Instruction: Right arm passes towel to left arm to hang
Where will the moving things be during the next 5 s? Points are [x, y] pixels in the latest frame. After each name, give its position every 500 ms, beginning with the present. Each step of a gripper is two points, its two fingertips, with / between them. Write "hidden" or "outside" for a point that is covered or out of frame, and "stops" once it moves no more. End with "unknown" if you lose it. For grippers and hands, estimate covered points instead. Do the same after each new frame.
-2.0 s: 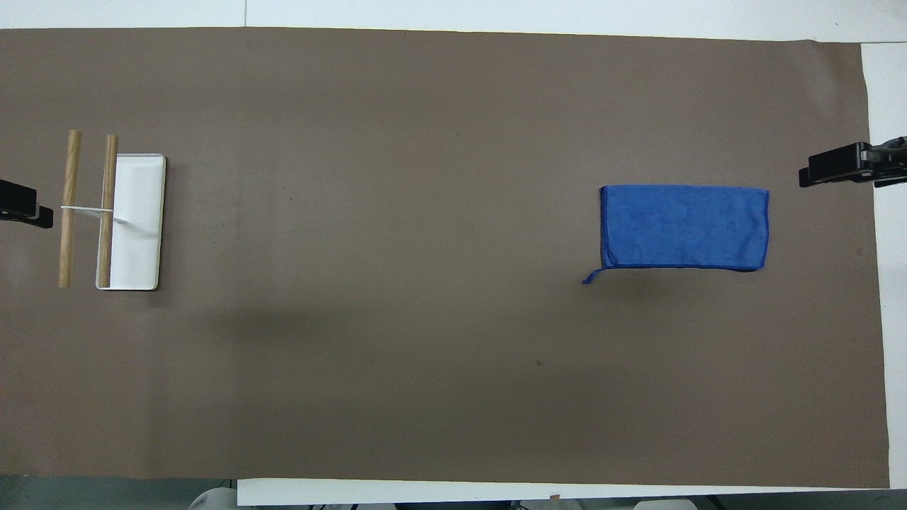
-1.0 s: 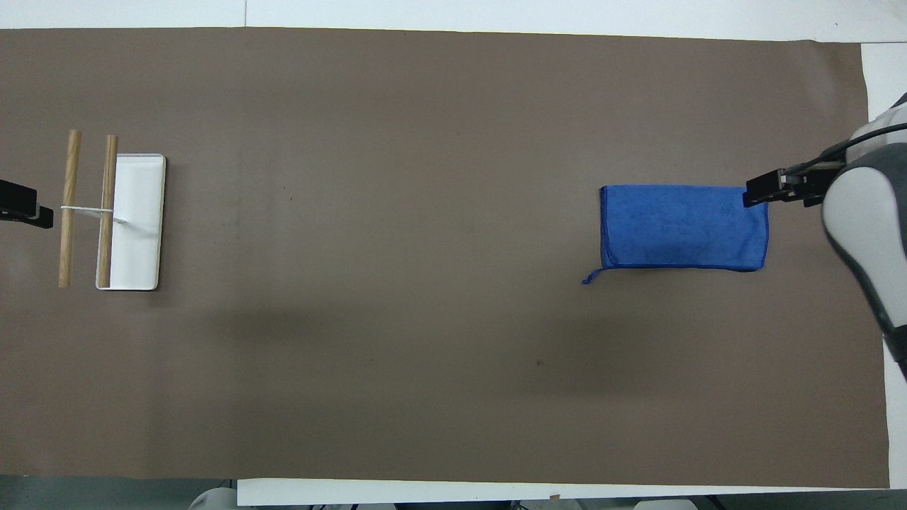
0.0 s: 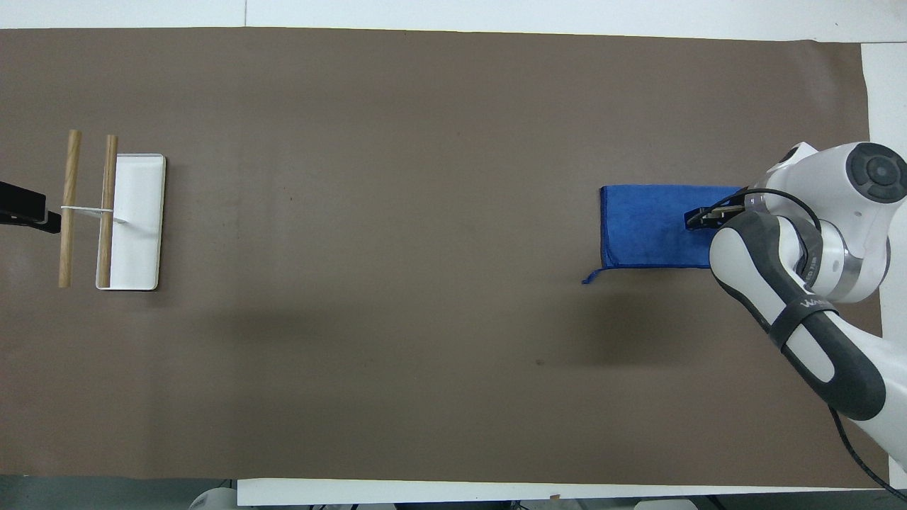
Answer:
blue towel: [685, 227] [685, 227] [687, 225] [688, 224] [663, 224] [571, 225] [448, 207] [339, 164] [307, 168] [303, 170] [296, 176]
robot's left gripper: [51, 223]/outside [51, 224]/outside [51, 224]/outside [51, 224]/outside [47, 222]/outside [66, 199]/[7, 247] [109, 177]/[87, 248] [175, 163]/[175, 239] [225, 141]/[236, 217] [272, 136]/[283, 208] [286, 147]/[293, 185]
robot's right gripper: [729, 222]/[688, 224] [729, 227]/[695, 230] [719, 229]/[704, 230] [716, 230]/[713, 230] [705, 220]/[703, 218] [591, 215]/[589, 212] [472, 188]/[472, 184] [357, 147]/[357, 143] [326, 152]/[327, 148] [320, 157]/[321, 153] [312, 165]/[312, 160]

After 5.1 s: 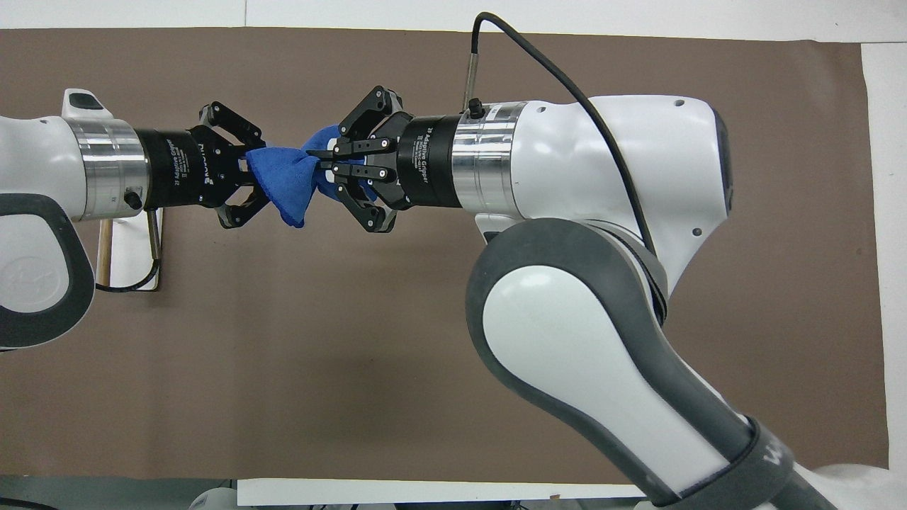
blue towel: [295, 177] [296, 175] [294, 171] [271, 167] [229, 148] [143, 131] [145, 159] [141, 169] [135, 177] [90, 184] [74, 182]
robot's left gripper: [288, 152]/[292, 176] [289, 160]/[290, 162] [282, 139]/[282, 141] [236, 110]/[237, 112] [179, 96]/[179, 98] [104, 102]/[105, 104] [100, 123]/[101, 125] [102, 149]/[103, 151] [82, 150]/[82, 152] [23, 156]/[23, 158] outside
robot's right gripper: [312, 165]/[312, 160] [312, 164]/[312, 160] [312, 191]/[314, 137] [320, 210]/[320, 122] [404, 231]/[361, 174] [626, 212]/[566, 196] [814, 183]/[752, 173] [857, 186]/[787, 180] [843, 185]/[772, 180] [848, 186]/[776, 180] [859, 180]/[786, 173]

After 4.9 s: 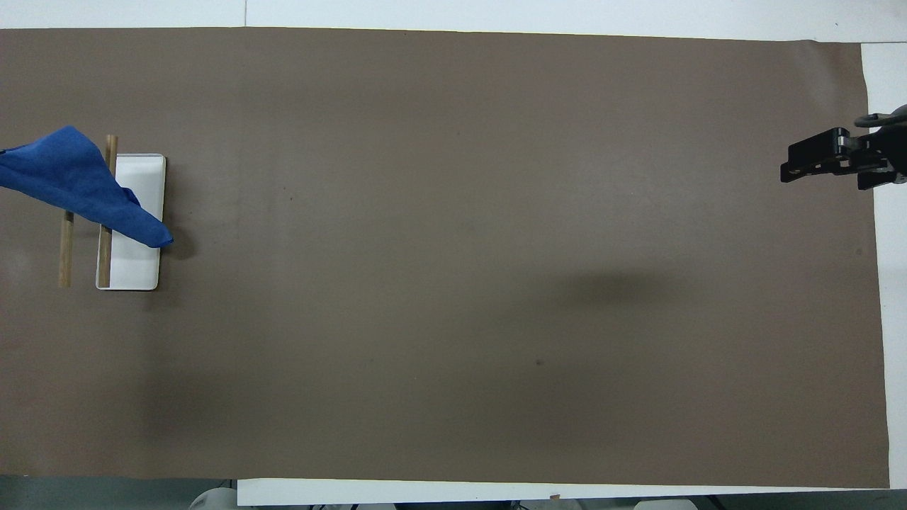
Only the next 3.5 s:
blue towel: [74, 181] [74, 184] [87, 187] [98, 187] stops
robot's left gripper: outside outside [7, 163]/[9, 168] [2, 154]/[9, 183] outside outside outside [33, 213]/outside

